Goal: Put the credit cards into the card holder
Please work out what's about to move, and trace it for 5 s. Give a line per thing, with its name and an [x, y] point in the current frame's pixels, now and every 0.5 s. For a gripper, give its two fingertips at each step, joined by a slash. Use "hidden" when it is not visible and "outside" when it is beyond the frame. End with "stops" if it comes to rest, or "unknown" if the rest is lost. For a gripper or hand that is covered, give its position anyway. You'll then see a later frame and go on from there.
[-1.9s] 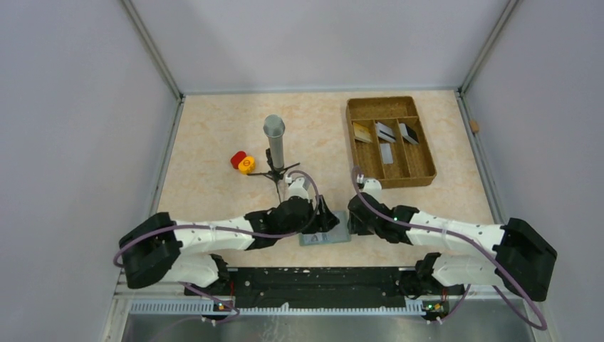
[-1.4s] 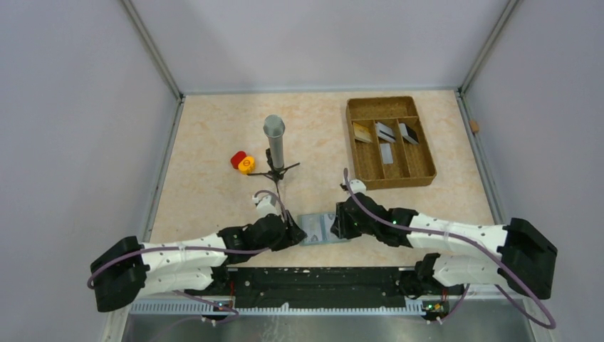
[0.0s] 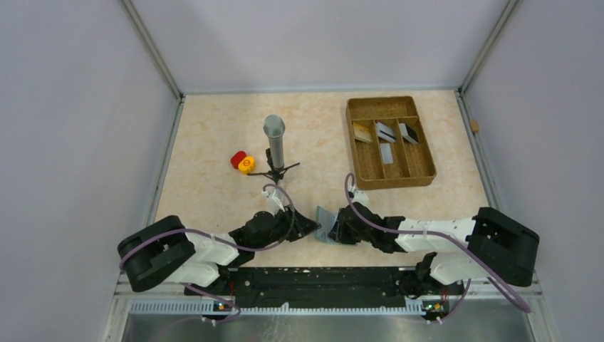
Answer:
robot's left gripper: [317, 226]/[320, 224] [324, 226]/[327, 225] [324, 225]/[331, 223] [310, 227]/[324, 224] [324, 230]/[330, 228] [325, 228]/[325, 228] [307, 225]/[307, 225] [305, 225]/[305, 225] [312, 226]/[314, 226] [317, 228]/[320, 228] [317, 229]/[321, 229]
robot's right gripper: [329, 234]/[332, 235] [333, 235]/[336, 236] [340, 235]/[343, 235] [344, 235]/[346, 235] [344, 235]/[346, 235] [342, 231]/[350, 233] [351, 225]/[368, 227] [346, 227]/[358, 228] [351, 236]/[351, 236] stops

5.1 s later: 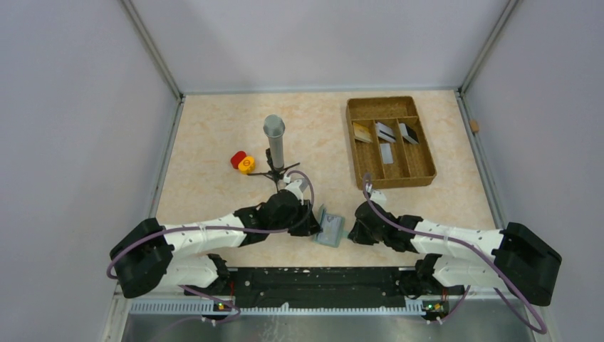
robot's left gripper: [317, 229]/[322, 229] [317, 229]/[322, 230] [317, 230]/[323, 230] [316, 230]/[324, 231] [302, 227]/[310, 227] [283, 232]/[299, 231] [270, 222]/[291, 218] [246, 190]/[270, 186] [240, 185]/[265, 183] stops
robot's right gripper: [350, 235]/[351, 235] [350, 235]/[350, 235] [350, 235]/[350, 235] [350, 235]/[350, 235] [353, 235]/[353, 235] [358, 235]/[362, 235] [356, 196]/[379, 197] [391, 138]/[414, 142] [392, 126]/[413, 126] [391, 135]/[408, 133] [392, 134]/[405, 132]

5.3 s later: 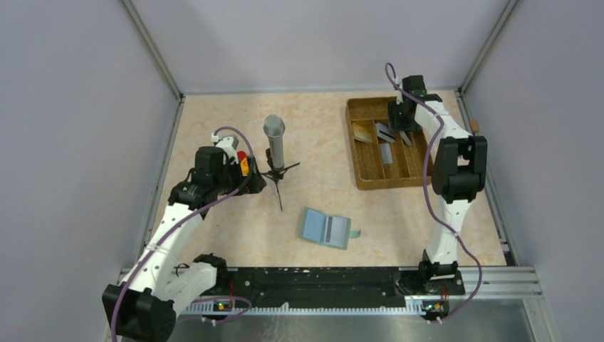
black credit card: [408, 135] [406, 135] [405, 135] [403, 134] [407, 135] [407, 136] [405, 136] [402, 136] [401, 136] [400, 134] [398, 125]
robot's right gripper: [391, 133]/[404, 131] [393, 132]/[402, 131] [394, 130]/[400, 130] [399, 123]/[402, 123] [397, 117]/[409, 116] [387, 139]/[406, 136] [386, 138]/[403, 136] [386, 138]/[400, 135] [388, 136]/[397, 134] [391, 133]/[395, 133] [397, 120]/[397, 120]

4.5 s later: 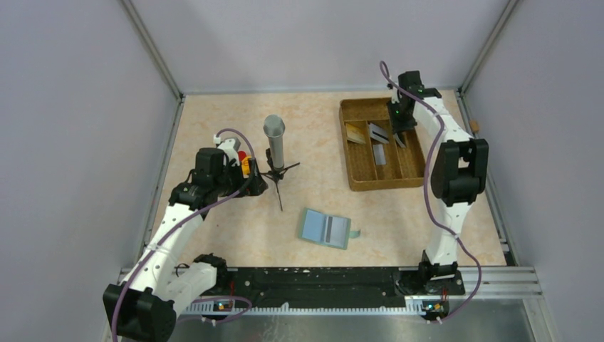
black credit card: [400, 134] [397, 125] [363, 151] [350, 183] [338, 216] [331, 230] [327, 230] [329, 229] [334, 229] stops
robot's left gripper: [242, 187]/[266, 185] [243, 187]/[266, 186] [258, 208]/[278, 205] [284, 226]/[301, 222] [291, 224]/[304, 222] [296, 225]/[305, 223] [300, 225]/[306, 224] [302, 225]/[306, 224] [304, 228]/[304, 228] [304, 228]/[306, 228] [304, 221]/[309, 221]
robot's right gripper: [392, 133]/[395, 133] [397, 118]/[397, 118] [366, 146]/[367, 146] [342, 218]/[342, 218] [337, 225]/[337, 225] [336, 228]/[336, 228] [332, 228]/[332, 228] [328, 226]/[329, 226] [330, 219]/[342, 220] [341, 213]/[356, 214] [343, 226]/[353, 230]

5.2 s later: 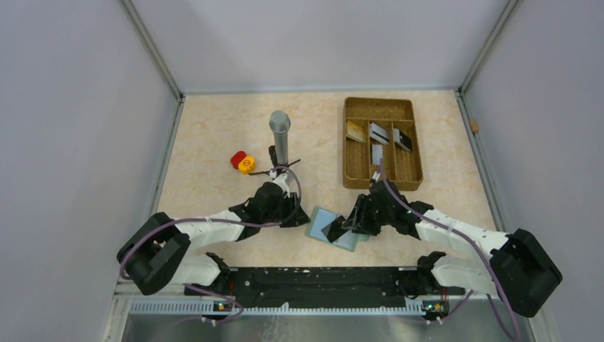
black credit card: [336, 229] [334, 228] [330, 226] [328, 225] [326, 225] [323, 225] stops
robot's right gripper: [343, 226]/[351, 230] [341, 223]/[349, 226] [337, 217]/[345, 219] [336, 215]/[343, 217] [334, 212]/[339, 214] [333, 217]/[337, 218] [334, 218]/[337, 219] [334, 222]/[336, 224] [330, 221]/[333, 223] [335, 225]/[335, 225] [331, 226]/[332, 226]

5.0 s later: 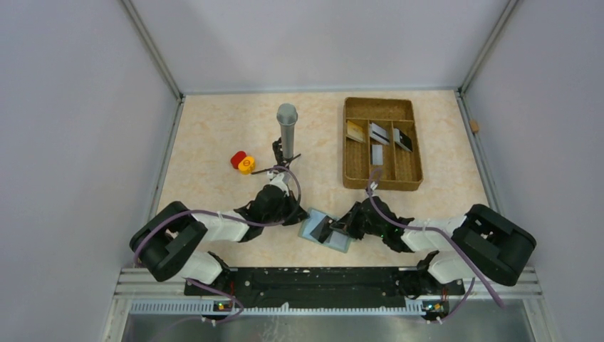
robot's left gripper: [309, 215]/[309, 215] [308, 215]/[308, 215] [309, 216]/[309, 216] [309, 217]/[309, 217] [308, 217]/[308, 217] [303, 220]/[303, 220] [303, 219]/[303, 219] [303, 219]/[303, 219] [302, 218]/[302, 218] [282, 217]/[303, 210] [290, 223]/[309, 219]
robot's right gripper: [331, 226]/[331, 227] [330, 228]/[330, 228] [333, 230]/[334, 231] [331, 230]/[331, 230] [327, 226]/[327, 226] [333, 220]/[340, 222] [322, 227]/[328, 228] [316, 228]/[320, 229] [317, 226]/[323, 227] [359, 167]/[377, 170] [365, 178]/[386, 179]

